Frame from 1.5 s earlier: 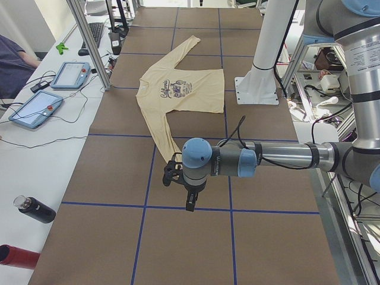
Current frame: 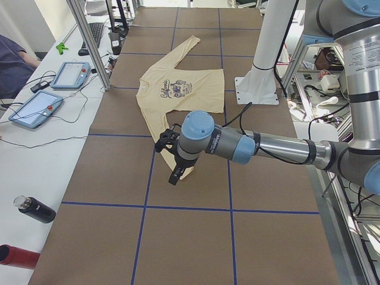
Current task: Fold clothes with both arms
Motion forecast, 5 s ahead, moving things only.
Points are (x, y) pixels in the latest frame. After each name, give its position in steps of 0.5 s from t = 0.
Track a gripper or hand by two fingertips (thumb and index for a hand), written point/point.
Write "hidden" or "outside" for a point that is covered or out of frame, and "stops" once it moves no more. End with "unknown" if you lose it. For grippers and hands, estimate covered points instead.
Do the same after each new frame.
robot's left gripper: (165, 177)/(177, 160) (141, 160)/(157, 147) (141, 159)/(157, 146) (142, 160)/(158, 146) (142, 160)/(158, 146) (142, 160)/(158, 146) (142, 160)/(158, 147) stops
robot's right gripper: (189, 1)/outside (187, 4)/outside (191, 19)/(189, 14) (193, 32)/(192, 28) (194, 36)/(193, 33) (194, 37)/(193, 35) (194, 38)/(193, 35) (193, 37)/(193, 37) (187, 32)/(187, 32) (171, 32)/(171, 32) (164, 39)/(164, 39)

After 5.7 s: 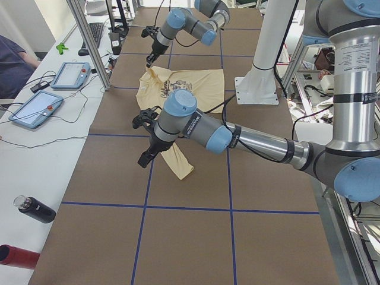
seated person's hand: outside outside outside outside outside outside outside (21, 73)/(25, 75) (11, 74)/(14, 77) (1, 75)/(3, 79) outside
robot's left gripper: (143, 165)/(159, 151) (143, 164)/(159, 151) (144, 163)/(159, 149) (148, 152)/(164, 139) (161, 150)/(176, 138) (174, 156)/(187, 145) (180, 167)/(192, 156) (185, 171)/(194, 161) (186, 171)/(193, 164) (186, 171)/(192, 164) (186, 169)/(188, 167)
robot's right gripper: (148, 66)/(148, 66) (144, 77)/(148, 74) (141, 76)/(150, 69) (150, 65)/(156, 57) (164, 45)/(166, 37) (175, 30)/(174, 24) (184, 21)/(182, 16) stops

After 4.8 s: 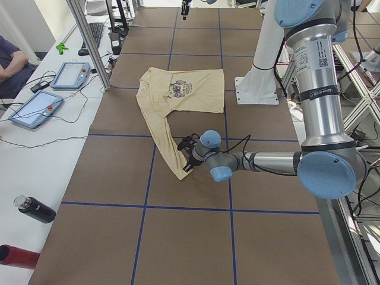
cream long-sleeve shirt: (173, 100) (173, 99) (173, 99) (174, 97) (176, 94) (177, 92) stops
robot's left gripper: (185, 171)/(190, 166) (188, 166)/(188, 166) (185, 154)/(185, 154) (163, 123)/(163, 123) (153, 87)/(153, 87) (161, 66)/(161, 66) (170, 63)/(172, 60) (171, 63)/(175, 55) (179, 77)/(183, 67) (195, 93)/(199, 82) (215, 103)/(215, 92)
robot's right gripper: (184, 20)/(182, 16) (184, 20)/(182, 16) (184, 20)/(182, 16) (183, 20)/(182, 16) (183, 20)/(182, 16) (183, 20)/(182, 16) (183, 21)/(182, 16) (182, 22)/(181, 17) (189, 32)/(189, 28) (205, 46)/(206, 41) (211, 52)/(213, 46)

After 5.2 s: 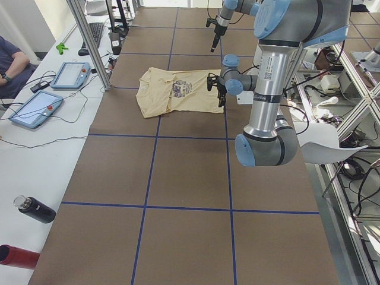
robot's left gripper: (219, 107)/(219, 98) (221, 110)/(220, 104) (221, 111)/(220, 107) (221, 112)/(221, 109) (222, 114)/(222, 110) (222, 114)/(222, 110) (223, 114)/(223, 111) (223, 110)/(223, 110) stops
robot's right gripper: (212, 52)/(213, 47) (212, 53)/(214, 48) (212, 53)/(214, 48) (212, 54)/(214, 48) (212, 54)/(214, 48) (212, 54)/(214, 49) (212, 54)/(214, 49) (213, 59)/(215, 53) (217, 67)/(219, 63) (221, 69)/(221, 67) (222, 71)/(222, 68)

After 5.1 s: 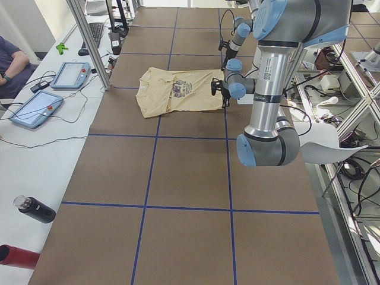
cream long-sleeve shirt: (179, 91) (179, 91) (182, 90) (192, 88) (202, 85) (197, 88) (191, 92) (191, 93) stops
robot's left gripper: (223, 108)/(223, 108) (223, 108)/(223, 107) (224, 104)/(224, 104) (236, 80)/(236, 80) (248, 69)/(248, 69) (226, 82)/(226, 82) (200, 86)/(200, 86) (183, 101)/(183, 101) (178, 112)/(178, 112) (177, 112)/(177, 109) (187, 109)/(188, 99)
robot's right gripper: (222, 71)/(223, 69) (222, 72)/(223, 70) (220, 68)/(220, 68) (225, 48)/(225, 48) (231, 38)/(231, 38) (214, 49)/(214, 49) (192, 45)/(192, 45) (176, 60)/(176, 60) (171, 68)/(171, 68) (170, 69)/(172, 66) (172, 61)/(175, 54)

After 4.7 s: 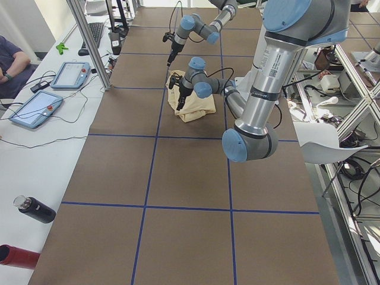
cream long-sleeve shirt: (190, 96) (190, 96) (190, 96) (190, 96) (190, 96) (180, 104) (167, 113) (158, 119) stops
robot's left gripper: (178, 110)/(179, 104) (196, 110)/(196, 98) (210, 111)/(210, 102) (211, 112)/(211, 107) (211, 111)/(211, 111) (187, 118)/(187, 118) (139, 124)/(139, 124) (117, 123)/(122, 119) (122, 122)/(132, 114) stops
robot's right gripper: (169, 66)/(172, 61) (174, 59)/(176, 52) (174, 58)/(177, 52) (175, 58)/(177, 52) (175, 58)/(177, 52) (174, 58)/(177, 52) (175, 59)/(177, 53) (173, 60)/(176, 54) (167, 79)/(174, 74) (172, 94)/(176, 90) (173, 98)/(177, 95)

